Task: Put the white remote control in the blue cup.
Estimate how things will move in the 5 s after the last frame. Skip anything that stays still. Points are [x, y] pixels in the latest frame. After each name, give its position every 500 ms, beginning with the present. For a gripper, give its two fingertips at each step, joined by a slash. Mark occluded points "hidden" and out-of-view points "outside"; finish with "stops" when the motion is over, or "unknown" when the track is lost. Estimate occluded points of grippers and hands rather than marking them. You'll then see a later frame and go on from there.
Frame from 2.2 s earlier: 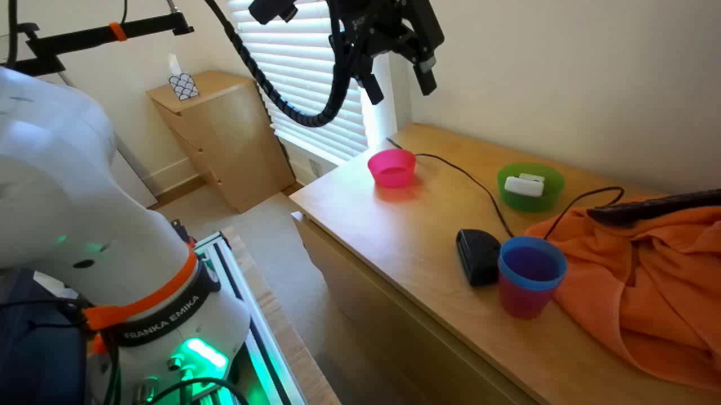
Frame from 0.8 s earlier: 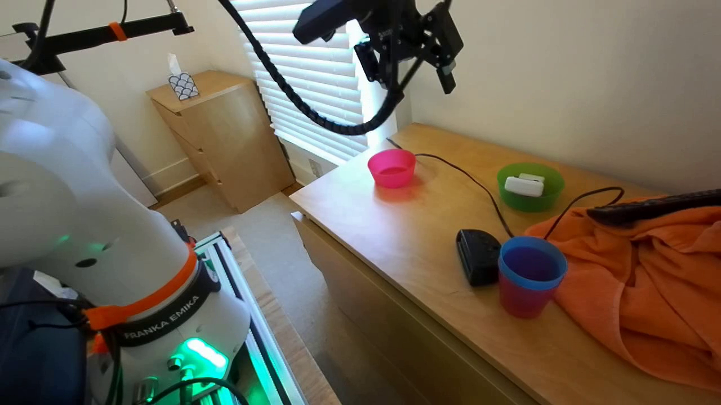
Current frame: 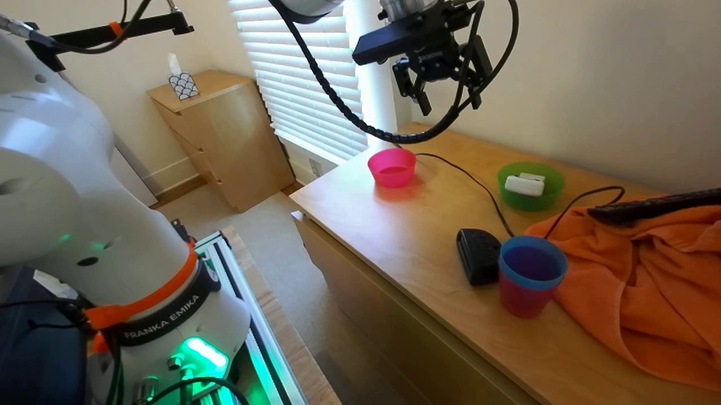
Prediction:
white remote control: [525, 186] [525, 186] [525, 186] [525, 186] [525, 186] [525, 186] [525, 186] [529, 184] [535, 182] [541, 180] [541, 179]
gripper: [475, 106]/[428, 113] [477, 106]/[430, 113] [512, 139]/[459, 137] [535, 179]/[481, 169] [553, 192]/[497, 179] [551, 180]/[495, 172] [546, 184]/[493, 175] [544, 197]/[497, 187] [534, 196]/[512, 191] [542, 178]/[525, 177] [590, 154]/[534, 163]

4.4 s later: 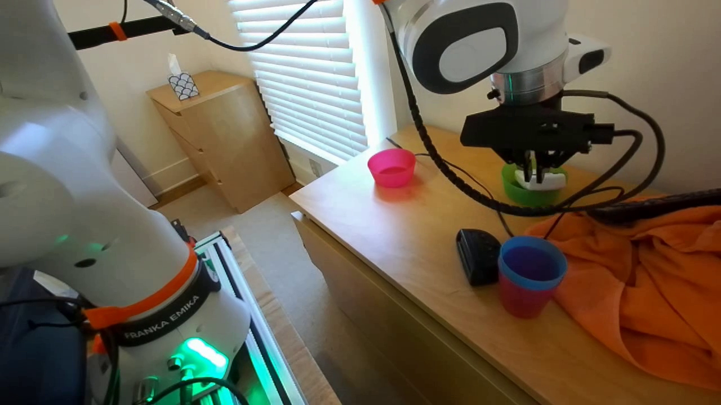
white remote control: [541, 180] [541, 179] [541, 179] [541, 179] [541, 180] [543, 179] [544, 179] [541, 172] [524, 174] [513, 155] [471, 138]
gripper: [539, 181]/[528, 180] [582, 158]/[534, 165] [573, 147]/[514, 158] [577, 164]/[521, 173] [567, 176]/[514, 182] [567, 185]/[514, 188] [560, 188]/[522, 189] [565, 168]/[525, 172] [549, 179]/[502, 191] [590, 152]/[507, 178] [515, 108]/[434, 134]

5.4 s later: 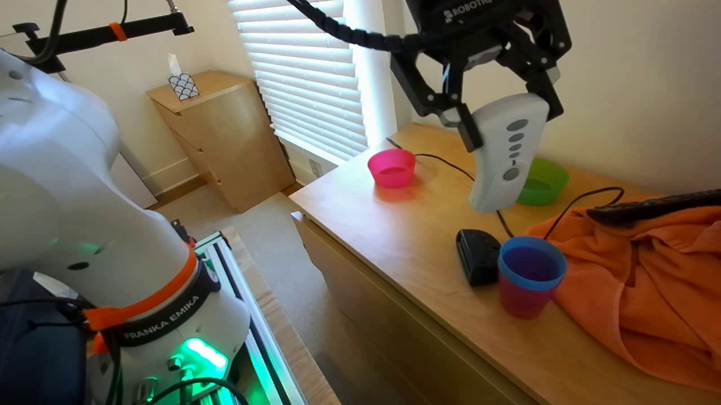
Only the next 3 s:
white remote control: [506, 151] [543, 186] [560, 208] [563, 221] [546, 225] [538, 239] [535, 254]
blue cup nested in pink cup: [531, 277] [531, 277] [531, 277] [531, 277] [530, 277] [520, 276] [516, 280]
gripper: [552, 120]/[482, 149] [590, 159]/[530, 182] [609, 189]/[552, 208] [611, 199]/[557, 216] [585, 203]/[538, 218] [575, 219]/[530, 232] [574, 232]/[529, 244]

